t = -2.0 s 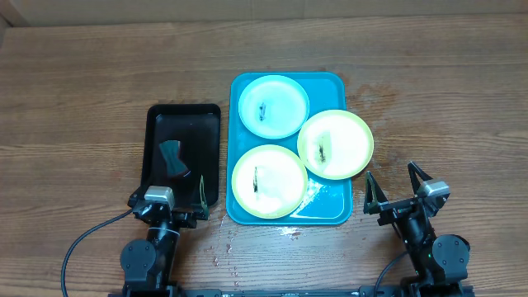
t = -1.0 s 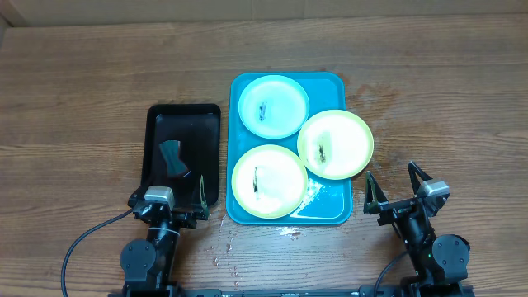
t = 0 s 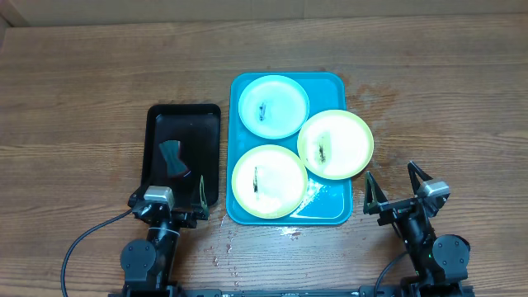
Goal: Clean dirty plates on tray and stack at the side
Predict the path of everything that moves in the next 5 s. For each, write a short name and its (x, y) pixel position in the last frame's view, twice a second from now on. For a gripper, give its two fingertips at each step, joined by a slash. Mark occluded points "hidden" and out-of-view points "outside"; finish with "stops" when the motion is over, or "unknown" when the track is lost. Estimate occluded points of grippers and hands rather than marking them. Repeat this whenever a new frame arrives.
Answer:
dark green sponge: (173, 158) (173, 158) (173, 158) (173, 158) (174, 159) (179, 164) (180, 167) (186, 159) (195, 137) (244, 158) (249, 161)
robot's left gripper: (156, 173)/(199, 176) (157, 171)/(199, 174) (145, 167)/(192, 165) (161, 167)/(202, 158) (160, 173)/(184, 161) (178, 170)/(178, 170) (164, 160)/(181, 152) (179, 158)/(179, 157) (194, 133)/(195, 133) (244, 154)/(244, 154) (247, 148)/(247, 148)
robot's right gripper: (367, 173)/(408, 164) (360, 180)/(397, 167) (370, 150)/(411, 146) (338, 143)/(368, 144) (317, 178)/(345, 178) (318, 172)/(343, 172) (319, 172)/(343, 173) (315, 188)/(335, 188) (304, 181)/(309, 180) (306, 178)/(314, 177) (304, 171)/(305, 171)

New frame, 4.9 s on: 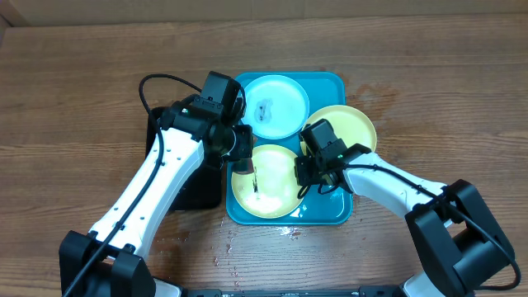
yellow plate: (268, 181) (269, 178) (269, 178) (270, 176) (270, 175) (267, 172) (271, 172) (272, 172) (272, 172) (253, 151) (229, 125)
dark green sponge: (243, 157) (271, 178) (250, 177) (274, 174) (264, 191) (243, 172) (269, 166) (262, 173) (197, 157) (184, 158) (186, 164)
robot's left gripper: (243, 151)/(244, 151) (270, 173)/(270, 173) (242, 172)/(242, 172) (283, 164)/(284, 164) (262, 191)/(263, 191) (235, 169)/(235, 169) (275, 159)/(276, 159) (269, 177)/(269, 177) (181, 145)/(181, 144) (166, 163)/(189, 154) (134, 126)/(166, 106)
robot's right gripper: (303, 172)/(304, 172) (305, 171)/(306, 171) (306, 172)/(306, 172) (307, 171)/(307, 171) (307, 171)/(307, 171) (306, 172)/(306, 172) (309, 171)/(309, 171) (310, 171)/(310, 171) (310, 171)/(310, 171) (317, 175)/(317, 175) (268, 112)/(268, 111)

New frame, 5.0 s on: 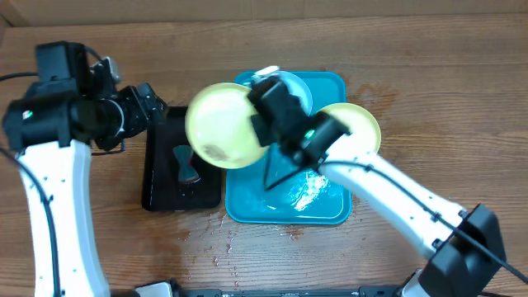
yellow plate: (229, 125) (191, 116) (194, 124) (194, 123) (217, 125) (364, 70) (416, 126) (409, 146) stops
yellow plate: (342, 137) (342, 137) (342, 137) (342, 137) (342, 137) (342, 137) (342, 137) (342, 137) (342, 137) (336, 138) (294, 181)
robot's left gripper: (134, 126)/(166, 106) (126, 127)/(166, 106) (129, 126)/(168, 106) (129, 126)/(168, 106) (128, 125)/(168, 105) (127, 125)/(167, 105) (127, 125)/(167, 105) (128, 129)/(170, 109) (135, 136)/(179, 122) (133, 137)/(174, 124) (145, 147)/(177, 135)
robot's right gripper: (268, 112)/(268, 111) (234, 112)/(234, 111) (226, 124)/(226, 124) (228, 123)/(228, 123) (255, 117)/(255, 117) (410, 75)/(410, 75) (453, 166)/(453, 166) (407, 139)/(426, 151) (371, 136)/(382, 139) (372, 144)/(372, 144) (331, 182)/(331, 182)

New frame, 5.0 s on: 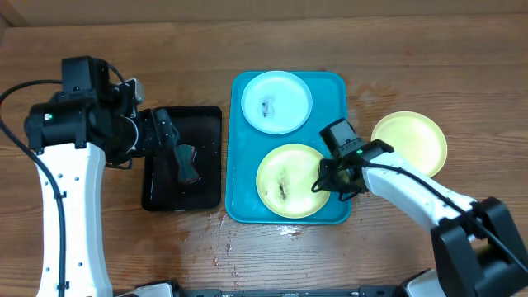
yellow plate: (294, 181) (294, 177) (294, 177) (294, 177) (294, 177) (294, 177) (290, 176) (290, 175) (290, 174) (290, 172) (286, 172)
dark green sponge: (186, 164) (186, 164) (189, 167) (185, 160) (191, 174) (211, 114) (293, 144) (295, 158) (297, 171) (294, 186) (260, 169)
robot's left gripper: (145, 147)/(177, 135) (159, 164)/(190, 152) (186, 171)/(186, 171) (180, 154)/(180, 154) (187, 175)/(188, 175) (220, 116)/(221, 116) (292, 144)/(292, 144) (272, 169)/(272, 169) (278, 160)/(278, 160) (291, 189)/(291, 189) (251, 172)/(252, 172)
robot's right gripper: (331, 182)/(331, 182) (330, 158)/(343, 159) (334, 163)/(349, 164) (336, 164)/(349, 165) (337, 160)/(356, 162) (328, 174)/(329, 174) (327, 176)/(327, 176) stops

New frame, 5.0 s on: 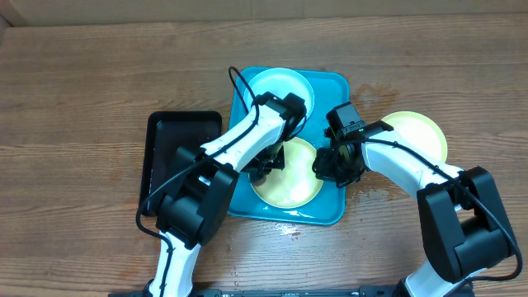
yellow plate: (286, 172) (289, 172) (290, 172) (290, 172) (296, 174) (231, 132) (191, 131) stops
dark green sponge: (260, 169) (287, 171) (279, 178) (207, 153) (194, 171) (195, 177) (195, 177) hidden hidden hidden hidden
robot's left gripper: (251, 172)/(252, 172) (289, 162)/(289, 162) (278, 186)/(279, 186) (191, 147)/(191, 147) (179, 175)/(198, 169) (115, 134)/(158, 108) (102, 149)/(148, 122) (103, 151)/(149, 123) (106, 151)/(151, 123) (108, 148)/(152, 120) (113, 144)/(155, 116)
robot's right gripper: (323, 177)/(323, 177) (326, 176)/(326, 176) (326, 176)/(327, 177) (326, 176)/(327, 176) (332, 180)/(332, 180) (276, 113)/(276, 113) (233, 125)/(233, 125) stops

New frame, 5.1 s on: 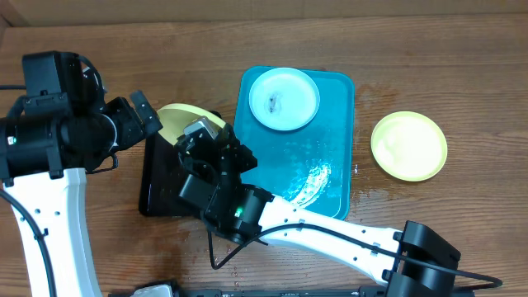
yellow plate: (192, 130) (187, 132) (294, 105) (402, 82) (406, 108) (409, 135) (410, 145) stops
light blue plate: (285, 99) (285, 99) (285, 99) (285, 99) (285, 99) (285, 99) (285, 102) (285, 109) (293, 113) (292, 140) (291, 167)
robot's left gripper: (114, 144)/(156, 116) (103, 138)/(149, 112) (71, 172)/(127, 147) (72, 169)/(127, 144) (72, 169)/(127, 144) (71, 169)/(127, 144) (71, 170)/(127, 144) (71, 170)/(127, 144) (71, 170)/(127, 144) (89, 170)/(142, 148) (114, 178)/(157, 157)
robot's right gripper: (233, 127)/(233, 127) (229, 133)/(229, 133) (274, 112)/(274, 112) (454, 129)/(454, 129) (425, 157)/(435, 170) (359, 87)/(377, 91) (306, 84)/(335, 81) (316, 101)/(317, 101) (341, 104)/(341, 104) (332, 163)/(332, 163) (327, 160)/(338, 162)

